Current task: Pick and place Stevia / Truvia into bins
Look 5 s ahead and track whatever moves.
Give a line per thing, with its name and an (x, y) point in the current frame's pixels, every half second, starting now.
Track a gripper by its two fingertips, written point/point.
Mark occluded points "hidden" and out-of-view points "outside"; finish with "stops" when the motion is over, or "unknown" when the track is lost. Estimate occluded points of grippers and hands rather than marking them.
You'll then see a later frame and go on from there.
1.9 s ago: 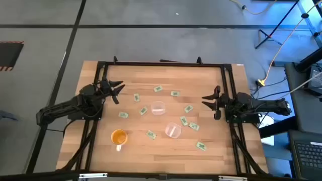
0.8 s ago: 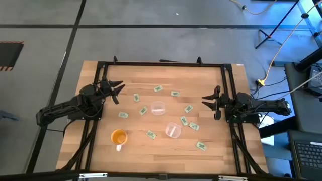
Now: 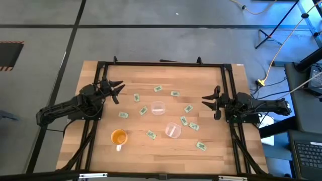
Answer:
robot's right gripper: (202, 102)/(202, 98) (202, 102)/(202, 98) (202, 102)/(202, 98) (202, 102)/(202, 98) (202, 102)/(202, 98) (202, 105)/(201, 102) (197, 106)/(198, 103) (193, 104)/(194, 101) (189, 105)/(192, 103) stops

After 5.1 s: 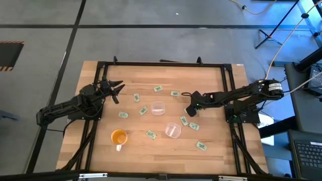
green sweetener packet: (189, 109) (188, 109) (189, 109) hidden (182, 113) (176, 125) (174, 131) stops
robot's right gripper: (190, 107)/(192, 105) (189, 108)/(192, 106) (192, 108)/(192, 108) (191, 107)/(191, 107) (180, 110)/(180, 110) (176, 125)/(176, 125) (174, 129)/(174, 129) (174, 130)/(175, 126) (188, 123)/(189, 119) stops

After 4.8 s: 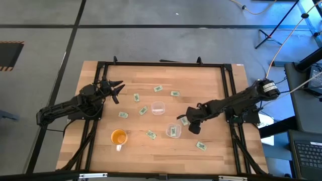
green sweetener packet: hidden hidden hidden hidden (183, 121) (175, 130) (174, 132) stops
robot's right gripper: (191, 123)/(192, 119) (190, 124)/(191, 120) (192, 125)/(192, 122) (192, 123)/(192, 123) (182, 118)/(182, 118) (170, 127)/(170, 127) (171, 130)/(171, 130) (171, 131)/(171, 127) (187, 123)/(188, 119) (188, 125)/(189, 121) (187, 126)/(188, 123)

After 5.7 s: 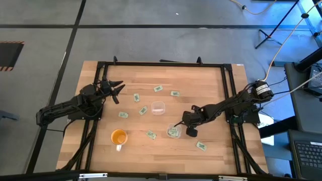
green sweetener packet: hidden hidden (178, 122) (173, 131) (173, 131) (176, 130) stops
robot's right gripper: (188, 124)/(188, 124) (187, 121)/(187, 121) (179, 127)/(179, 127) (177, 133)/(177, 133) (178, 134)/(178, 133) (184, 131)/(184, 127) (196, 139)/(196, 136) (206, 146)/(208, 144) (204, 146)/(207, 144) (205, 149)/(208, 146) (206, 149)/(208, 147)

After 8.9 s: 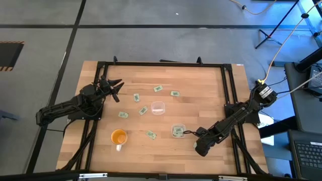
green sweetener packet: (199, 146) (198, 145) (197, 144) (193, 141) (186, 135) (179, 130) stops
robot's right gripper: (202, 147)/(205, 144) (201, 146)/(203, 144) (203, 145)/(203, 145) (195, 136)/(195, 136) (185, 126)/(185, 126) (181, 130)/(181, 130) (180, 129)/(180, 128) (180, 128)/(180, 125) (186, 113)/(187, 110) (185, 97)/(186, 94) (184, 89)/(185, 86)

